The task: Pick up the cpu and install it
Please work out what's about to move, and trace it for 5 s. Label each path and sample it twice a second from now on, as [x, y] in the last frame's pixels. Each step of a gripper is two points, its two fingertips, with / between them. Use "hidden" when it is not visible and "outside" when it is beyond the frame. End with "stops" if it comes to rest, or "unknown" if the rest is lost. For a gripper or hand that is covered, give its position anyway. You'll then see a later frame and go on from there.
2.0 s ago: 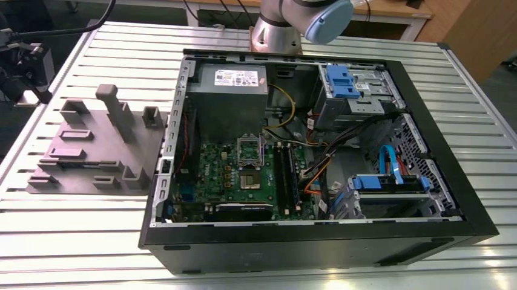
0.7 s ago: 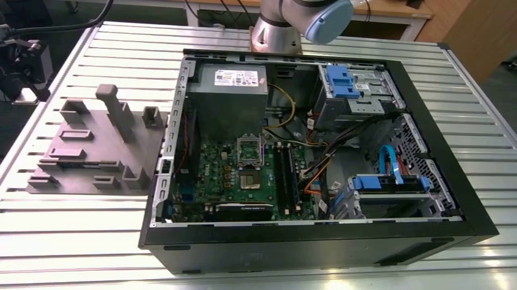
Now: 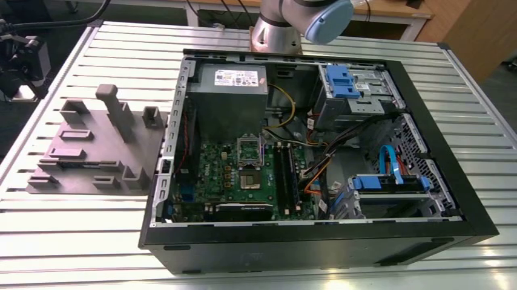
square silver CPU chip: [24, 93] [22, 90] [20, 88] [19, 86] [17, 84] [15, 83] [13, 80] [10, 77] [8, 74] [6, 71] [4, 68]
gripper: [43, 102]/[19, 101] [41, 99]/[16, 99] [40, 97]/[14, 96] [38, 95]/[13, 95] [37, 93]/[11, 93] [35, 91]/[9, 91] [33, 89]/[7, 88] [31, 86]/[5, 86] [29, 83]/[2, 83] [27, 81]/outside [25, 77]/outside

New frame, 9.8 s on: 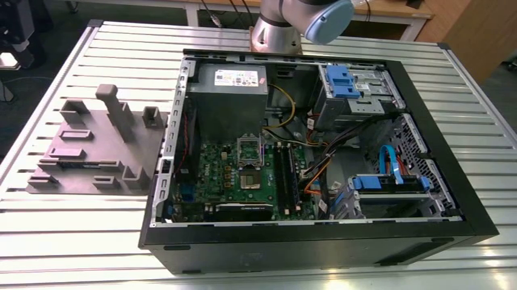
square silver CPU chip: [6, 60] [8, 60] [9, 60] [10, 60] [11, 60] [12, 60] [13, 60] [14, 60] stops

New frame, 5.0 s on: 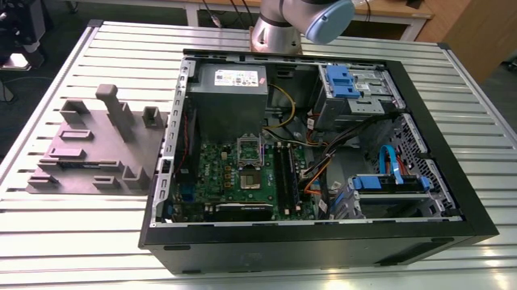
square silver CPU chip: [18, 61] [21, 61] [26, 62] [31, 62] [32, 62] [33, 62] [35, 62] [36, 62] stops
gripper: [37, 71]/[9, 70] [42, 71]/[14, 71] [48, 71]/[20, 71] [50, 71]/[23, 71] [51, 71]/[24, 71] [52, 72]/[25, 71] [53, 72]/[26, 71] [55, 72]/[27, 71] stops

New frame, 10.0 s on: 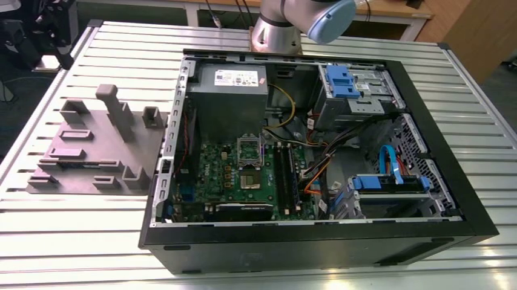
square silver CPU chip: [49, 62] [51, 62] [53, 62] [57, 62] [61, 63] [63, 63] [66, 63] stops
gripper: [68, 72]/[40, 71] [69, 72]/[42, 71] [71, 72]/[44, 71] [73, 72]/[46, 72] [79, 72]/[52, 72] [82, 72]/[55, 72] [84, 72]/[57, 72] stops

